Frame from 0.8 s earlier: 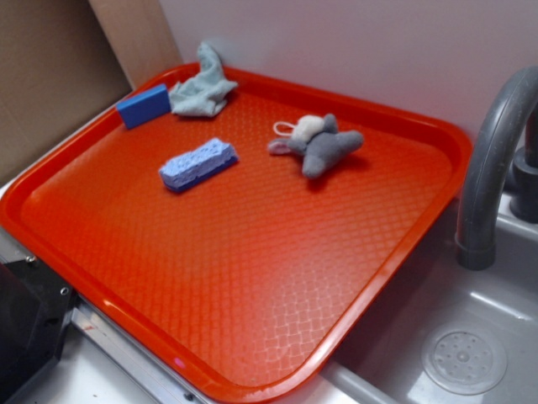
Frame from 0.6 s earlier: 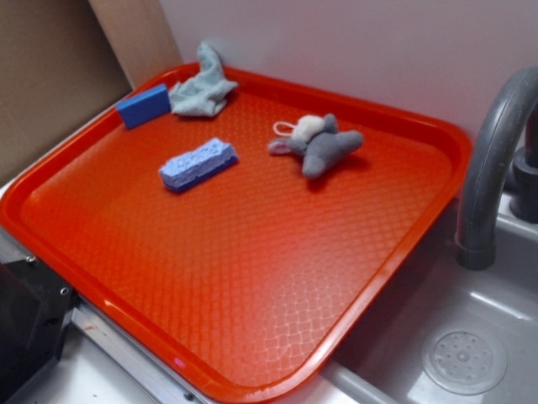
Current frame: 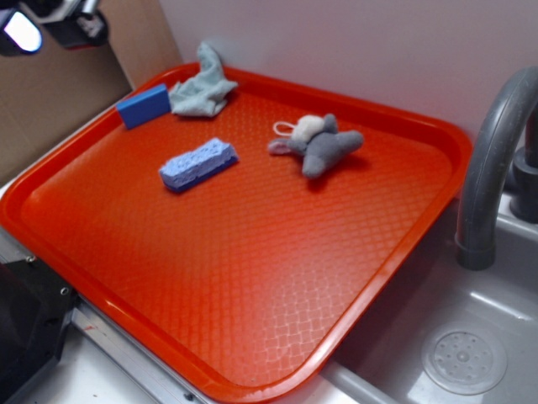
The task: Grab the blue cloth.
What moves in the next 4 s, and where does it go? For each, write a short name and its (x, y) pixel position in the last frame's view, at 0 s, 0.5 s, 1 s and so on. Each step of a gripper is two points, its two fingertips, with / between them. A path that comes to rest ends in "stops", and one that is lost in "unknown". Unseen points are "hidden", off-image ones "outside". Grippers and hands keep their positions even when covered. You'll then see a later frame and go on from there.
light blue cloth: (203, 87) (203, 87) (203, 87) (203, 87) (205, 87) (199, 85) (187, 83) (172, 86) (133, 58)
blue block: (144, 106) (144, 106) (144, 106) (144, 106) (144, 106) (141, 108) (135, 109) (128, 111) (127, 114)
gripper: (30, 49)/(76, 44) (79, 78)/(130, 63) (122, 87)/(171, 76) (165, 96)/(213, 88) (188, 104)/(233, 99) (188, 102)/(217, 100) (181, 97)/(194, 96) (167, 100)/(176, 99) (115, 37)/(124, 35)

